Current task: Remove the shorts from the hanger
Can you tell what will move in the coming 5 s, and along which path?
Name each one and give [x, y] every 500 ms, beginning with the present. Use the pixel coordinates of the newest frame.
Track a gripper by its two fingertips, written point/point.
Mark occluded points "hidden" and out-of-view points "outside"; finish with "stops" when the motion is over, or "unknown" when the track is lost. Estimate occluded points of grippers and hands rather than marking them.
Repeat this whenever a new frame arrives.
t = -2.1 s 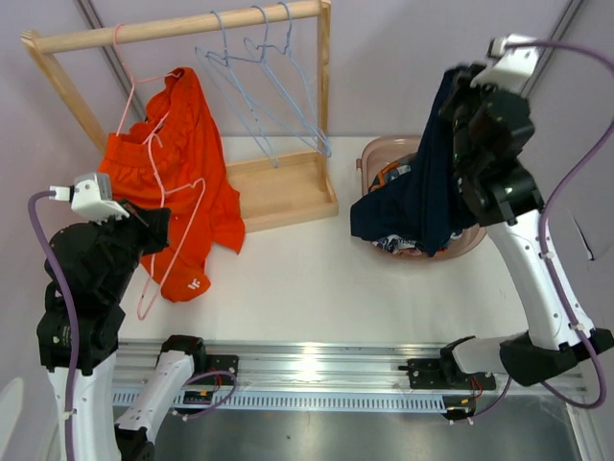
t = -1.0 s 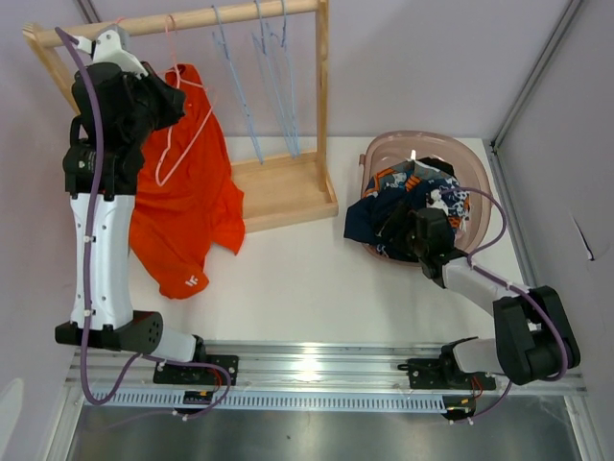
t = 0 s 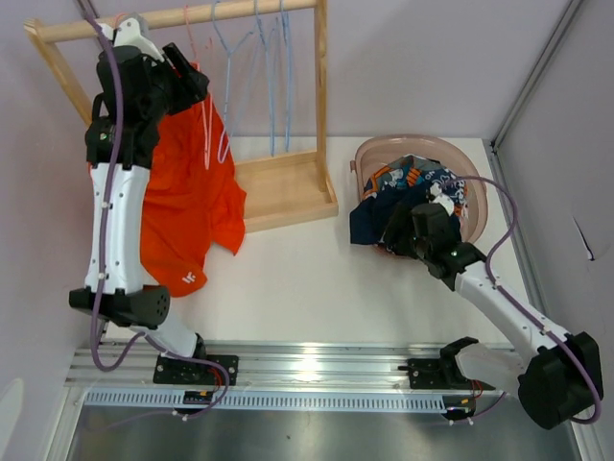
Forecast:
orange shorts: [179, 182] [176, 181] [179, 179] [183, 178] [186, 177] [183, 179] [182, 169] [185, 177] [190, 190] [191, 196] [197, 203]
pink wire hanger: [146, 97] [143, 96] [146, 95] [149, 94] [148, 93] [136, 92] [142, 80] [141, 90] [148, 106] [149, 118] [149, 142]
robot's left gripper: [184, 88]/[206, 79] [99, 99]/[139, 82] [82, 111]/[119, 90] [112, 110]/[142, 95] [132, 104]/[143, 98] [143, 99]/[143, 99] [149, 86]/[149, 86] [149, 98]/[149, 98] [158, 115]/[158, 115] [158, 120]/[158, 120] [156, 129]/[156, 129]
robot's right gripper: [383, 232]/[412, 245] [417, 205]/[449, 221] [397, 222]/[429, 234] [388, 237]/[420, 246] [390, 243]/[422, 252] [390, 244]/[422, 253] [379, 212]/[412, 214] [209, 252]/[245, 225] [142, 265]/[181, 235] [166, 262]/[166, 262] [188, 337]/[188, 337]

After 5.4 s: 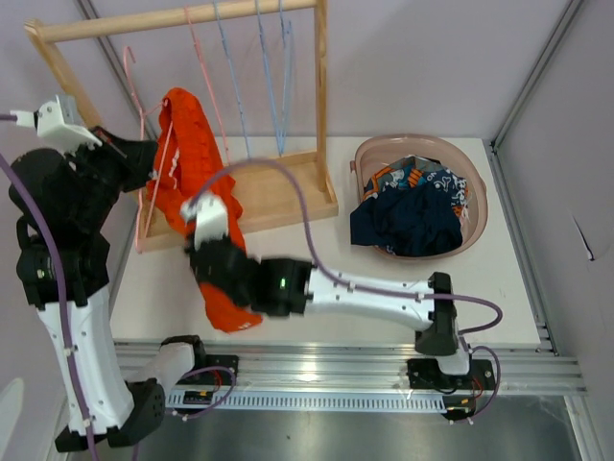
navy shorts: [402, 219] [402, 219] [402, 219] [402, 219] [400, 221] [396, 225] [400, 237] [403, 242] stops
orange shorts: [201, 207] [233, 242] [294, 223] [427, 176] [429, 219] [429, 228] [437, 223] [441, 219] stops
pink wire hanger: [150, 158] [141, 161] [144, 143] [147, 142] [139, 85] [160, 98] [169, 94] [175, 92] [176, 91] [178, 91] [168, 95]
pink plastic basket: [420, 196] [420, 196] [420, 196] [420, 196] [420, 195] [418, 194] [406, 195] [399, 195] stops
robot's left gripper: [154, 142]/[154, 142] [146, 153]/[146, 153] [149, 132]/[149, 132] [151, 136]/[151, 136] [143, 77]/[143, 77] [166, 89]/[166, 89] [153, 103]/[181, 86] [150, 150]/[183, 141] [179, 234]/[211, 236] [188, 247]/[219, 248] [190, 248]/[220, 249]
robot's right gripper: [194, 246]/[194, 246] [236, 225]/[236, 225] [337, 148]/[337, 148] [452, 43]/[452, 43] [430, 152]/[430, 152] [400, 205]/[400, 205] [387, 198]/[415, 208] [417, 160]/[451, 164] [466, 281]/[493, 263] [465, 310]/[494, 296] [451, 306]/[483, 296]

